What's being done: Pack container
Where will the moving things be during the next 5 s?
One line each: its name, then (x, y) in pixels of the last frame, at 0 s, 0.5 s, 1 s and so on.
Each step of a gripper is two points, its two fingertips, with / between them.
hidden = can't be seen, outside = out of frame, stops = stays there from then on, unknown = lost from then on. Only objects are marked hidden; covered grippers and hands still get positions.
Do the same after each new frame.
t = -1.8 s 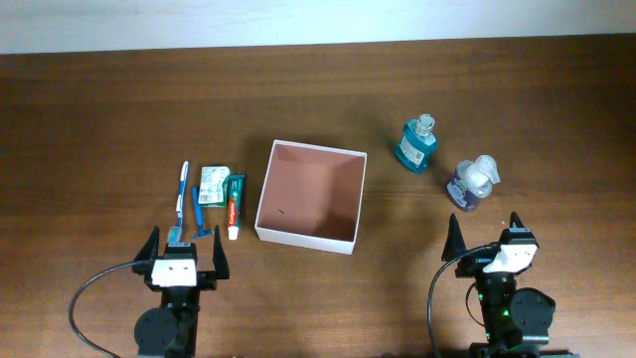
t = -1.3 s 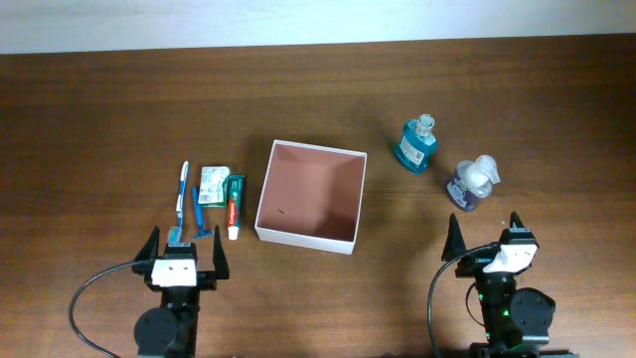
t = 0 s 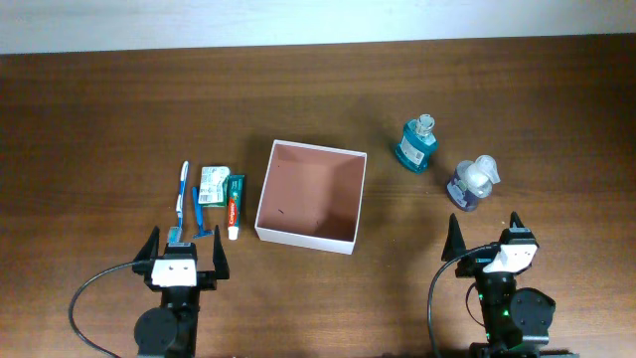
purple pump soap bottle: (471, 184) (471, 184) (471, 184) (471, 184) (471, 184) (471, 184) (471, 184) (472, 188) (465, 186) (441, 172) (397, 179)
robot's right gripper: (454, 216)/(506, 216) (454, 213)/(506, 210) (492, 198)/(559, 196) (479, 169)/(538, 169) (464, 169)/(514, 157) (470, 168)/(504, 159) (470, 167)/(495, 162) (475, 169)/(484, 167) (481, 166)/(490, 165) (429, 147)/(438, 144) (368, 139)/(377, 137)

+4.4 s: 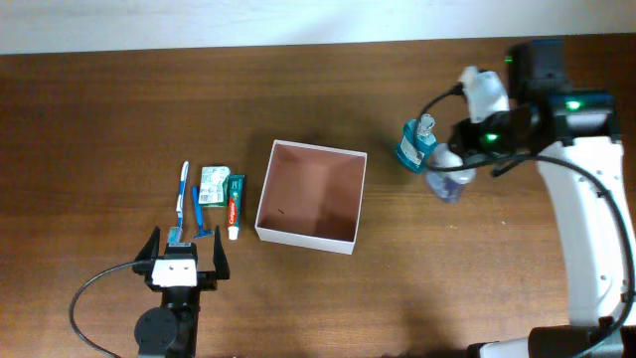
purple pump soap bottle: (450, 171) (406, 178) (362, 185) (339, 186) (346, 177) (349, 167) (348, 160) (348, 162) (346, 159) (346, 155) (349, 152)
white open box with pink interior: (311, 197) (311, 197) (311, 197) (311, 197) (312, 197) (313, 197) (319, 192) (322, 191) (323, 190) (323, 189) (324, 185)
robot's right gripper: (447, 146)/(456, 144) (376, 141)/(385, 139) (343, 138)/(353, 136) (331, 138)/(335, 139) (343, 131)/(347, 131) (347, 124)/(351, 124) (334, 113)/(338, 112) (333, 123)/(337, 122) (328, 118)/(332, 117) (331, 110)/(334, 109) (332, 107)/(336, 106)

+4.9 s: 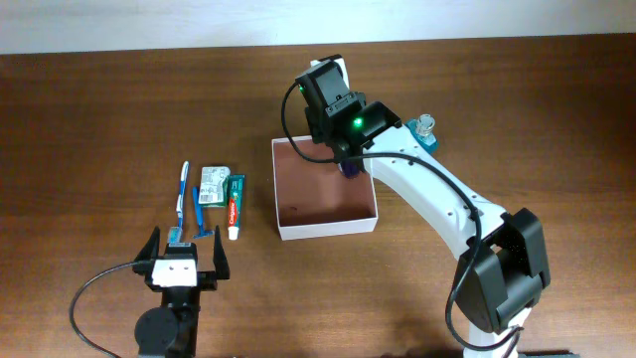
robot's right gripper: (332, 108)/(336, 107) (333, 102)/(337, 101) (337, 114)/(341, 112) (338, 127)/(350, 122) (345, 130)/(363, 123) (354, 141)/(374, 132) (380, 162)/(382, 161) (410, 133)/(439, 127) (420, 119)/(453, 110) (410, 131)/(439, 122) (410, 129)/(435, 121)

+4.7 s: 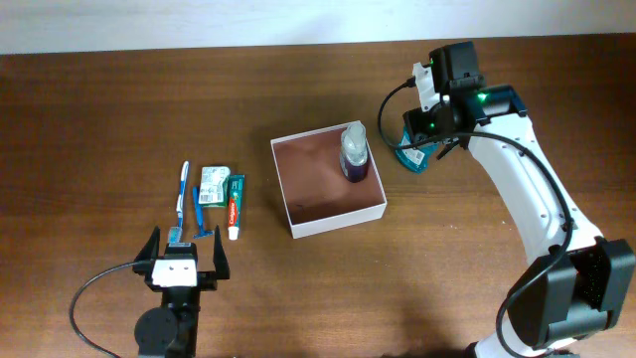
teal mouthwash bottle: (416, 145) (418, 145) (419, 144) (423, 144) (428, 147) (405, 160) (380, 173) (370, 176) (366, 181) stops
robot's right gripper: (411, 130)/(438, 122) (410, 129)/(435, 121) (414, 128)/(426, 124) (417, 130)/(426, 127) (436, 134)/(447, 132) (415, 149)/(425, 148) (385, 157)/(394, 155) (369, 160)/(377, 159) (363, 165)/(372, 163) stops

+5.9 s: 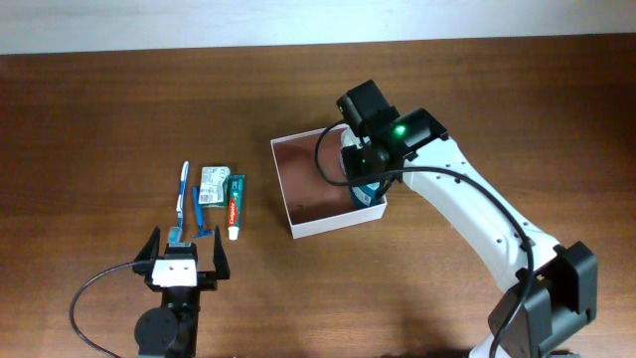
robot's left gripper: (160, 229)/(215, 228) (160, 229)/(215, 228) (160, 229)/(215, 228) (160, 229)/(215, 228) (157, 219)/(216, 221) (153, 175)/(214, 183) (190, 155)/(240, 163) (186, 168)/(228, 168) (189, 170)/(229, 170) (192, 169)/(230, 169) (197, 173)/(229, 173)
robot's right gripper: (354, 170)/(376, 165) (385, 141)/(419, 137) (476, 130)/(532, 144) (488, 130)/(545, 146) stops

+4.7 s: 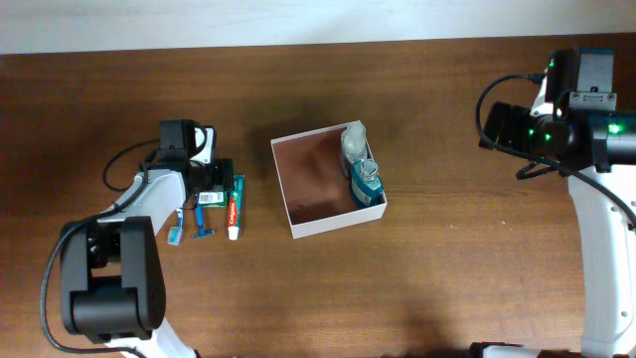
green and white soap packet: (214, 186) (214, 187) (217, 178) (220, 159) (277, 161) (310, 172) (310, 173) (309, 174) (308, 177) stops
robot's left gripper: (194, 171)/(230, 171) (204, 172)/(227, 173) (207, 163)/(229, 164) (209, 140)/(234, 141) (265, 143)/(290, 142) (294, 152)/(320, 152) (291, 161)/(316, 161) (290, 161)/(315, 161) (291, 158)/(316, 157) (286, 160)/(311, 159) (284, 161)/(310, 161)

